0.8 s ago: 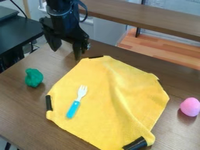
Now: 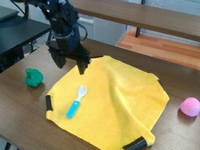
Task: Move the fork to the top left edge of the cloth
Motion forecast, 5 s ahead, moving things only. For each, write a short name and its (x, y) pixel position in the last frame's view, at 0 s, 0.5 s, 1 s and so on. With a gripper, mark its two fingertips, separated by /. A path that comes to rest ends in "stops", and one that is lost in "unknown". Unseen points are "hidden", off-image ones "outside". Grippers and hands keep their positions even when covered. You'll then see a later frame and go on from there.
white fork with blue handle: (77, 102) (77, 102) (77, 102) (77, 101) (77, 101) (76, 76) (77, 64) (75, 58) (71, 55) (69, 57) (67, 58)
black robot gripper: (61, 68)/(82, 74) (67, 79)/(88, 84) (70, 87)/(91, 92) (76, 92)/(93, 95) (80, 91)/(90, 93) (77, 70)/(87, 70) (77, 59)/(85, 59) (74, 52)/(83, 53) (71, 49)/(80, 51) (66, 49)/(80, 52) (64, 49)/(80, 52)

